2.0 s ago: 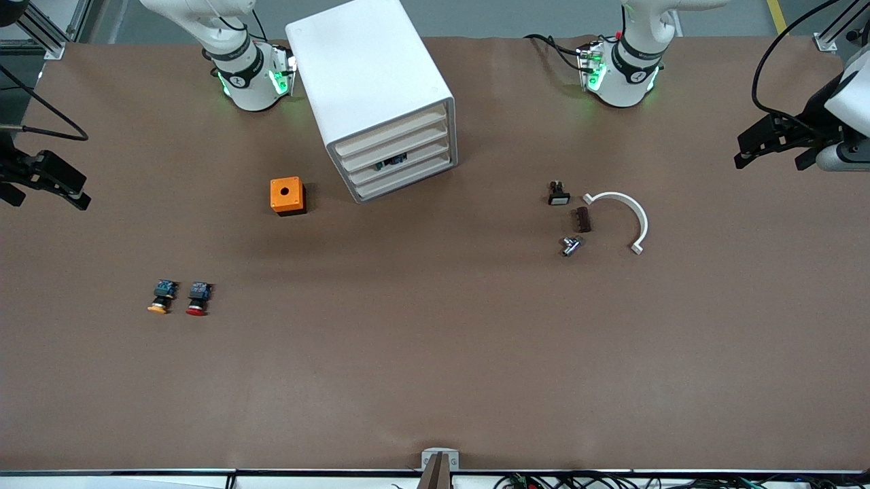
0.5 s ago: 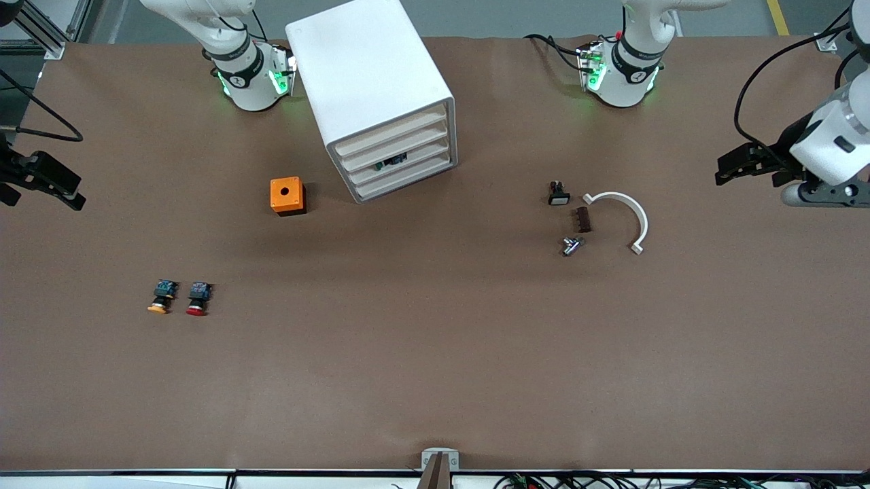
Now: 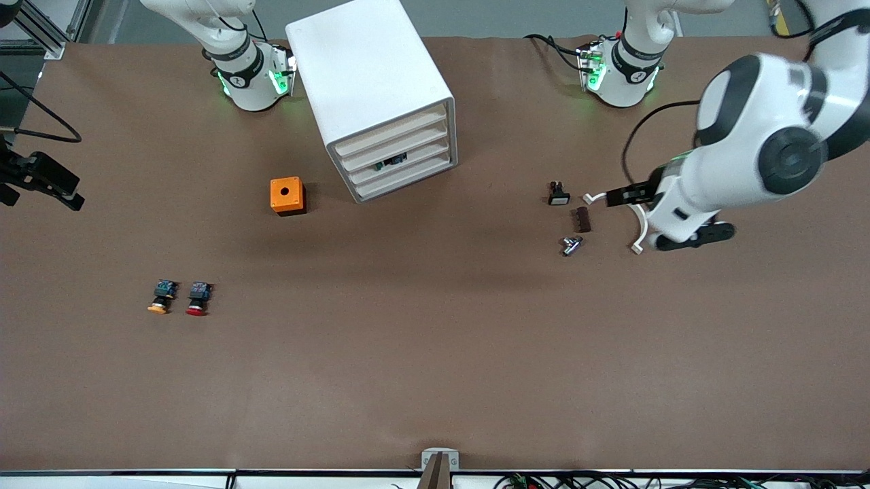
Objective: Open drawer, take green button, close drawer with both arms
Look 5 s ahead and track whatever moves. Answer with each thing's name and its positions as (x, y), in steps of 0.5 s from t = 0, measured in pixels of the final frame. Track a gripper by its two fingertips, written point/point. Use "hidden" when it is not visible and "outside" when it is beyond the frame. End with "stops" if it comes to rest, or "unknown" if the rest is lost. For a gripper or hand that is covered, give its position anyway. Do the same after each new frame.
robot's left gripper: (613, 199)/(658, 191) (529, 207)/(560, 178) (483, 208)/(502, 173) (472, 210)/(480, 179) (462, 200)/(463, 174) (447, 178)/(446, 162) (433, 162)/(433, 149) (431, 156)/(430, 144) (427, 146)/(427, 140) (428, 146)/(428, 143) (432, 159)/(432, 156)
robot's right gripper: (19, 201)/(79, 206) (21, 201)/(81, 206) (31, 201)/(88, 206) (29, 200)/(87, 202) (73, 199)/(124, 208) (127, 196)/(170, 213) (172, 187)/(211, 211) (202, 181)/(234, 211) (223, 178)/(251, 212) (247, 177)/(272, 214) (287, 176)/(308, 212)

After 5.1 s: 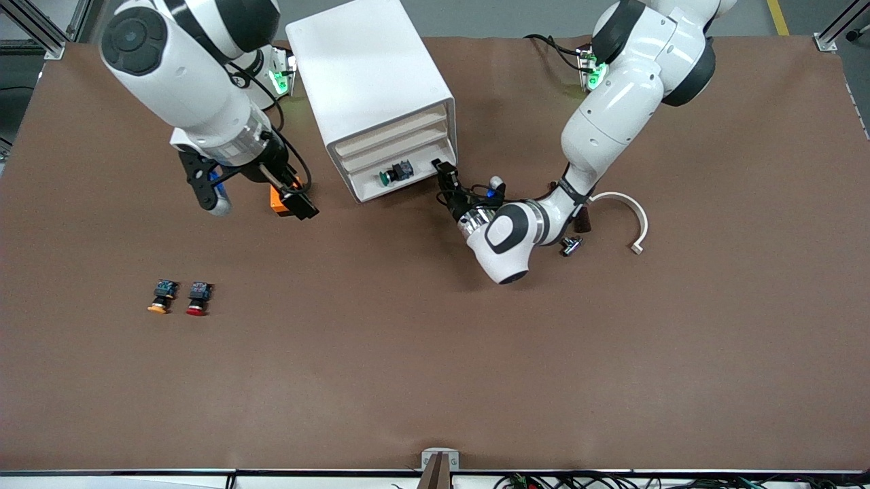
green push button: (396, 173) (408, 196) (411, 201) (411, 201) (411, 201) (411, 201) (411, 202) (405, 209) (385, 223) (338, 245) (278, 272)
white drawer: (391, 152) (404, 175) stops
robot's left gripper: (433, 163)/(433, 159) (446, 187)/(445, 183) (448, 201)/(447, 190) (448, 226)/(455, 198) (458, 241)/(477, 210) (473, 258)/(498, 230) (487, 275)/(516, 249) (489, 286)/(521, 264) (482, 284)/(515, 265) (473, 284)/(506, 266) (446, 263)/(480, 248)
robot's right gripper: (292, 176)/(313, 212) (336, 178)/(355, 212) (370, 188)/(389, 220) (387, 193)/(407, 222) (397, 187)/(418, 214) (403, 189)/(423, 215) (408, 199)/(419, 211) (409, 200)/(419, 211) (392, 210)/(404, 221) (332, 242)/(348, 252) (270, 264)/(288, 270)

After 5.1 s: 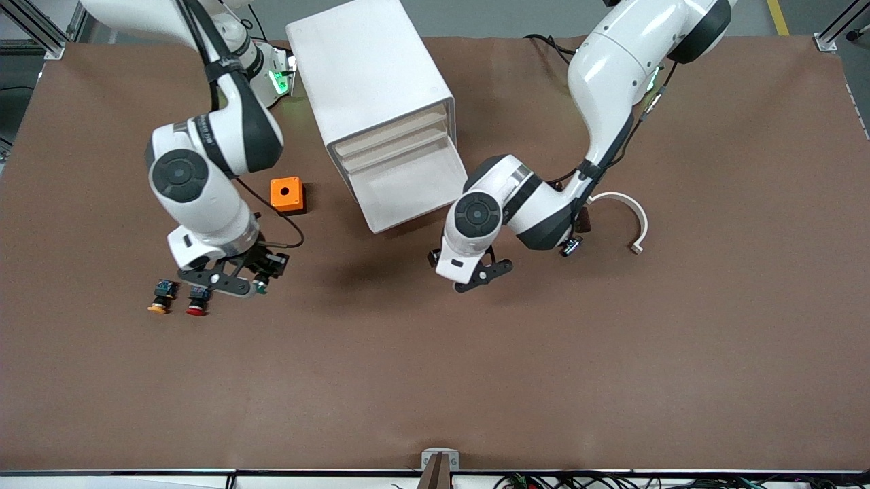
green push button: (264, 278) (223, 294) (225, 299) (228, 303) (234, 303) stops
white drawer: (406, 181) (406, 180) (402, 171) (396, 161) (389, 148) (385, 141) stops
robot's left gripper: (441, 258)/(474, 243) (426, 239)/(459, 226) (410, 221)/(442, 208) (399, 202)/(430, 189) (389, 189)/(420, 173) (384, 182)/(414, 166) (383, 186)/(413, 169) (397, 217)/(428, 198) (485, 220)/(526, 207) (621, 218)/(669, 209) (705, 190)/(757, 188)
robot's right gripper: (254, 270)/(273, 275) (215, 289)/(233, 291) (213, 298)/(230, 300) (222, 300)/(238, 300) (218, 299)/(241, 300) (187, 304)/(224, 306) (159, 284)/(199, 288) (122, 253)/(167, 256) (82, 232)/(133, 235) (59, 203)/(113, 206) (54, 193)/(109, 196)

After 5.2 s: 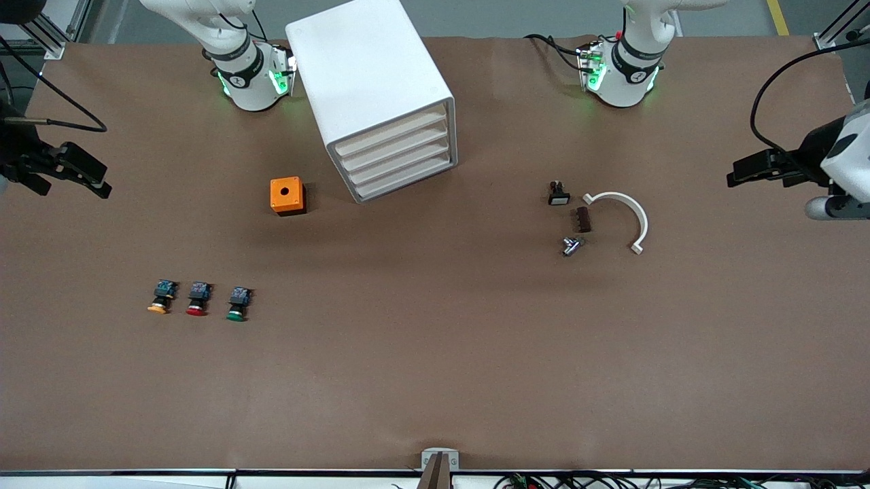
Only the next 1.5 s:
robot's left gripper: (729, 182)/(780, 182) (742, 182)/(795, 182) (749, 179)/(805, 179) (746, 179)/(802, 179)
robot's right gripper: (51, 191)/(107, 194) (35, 174)/(94, 177) stops

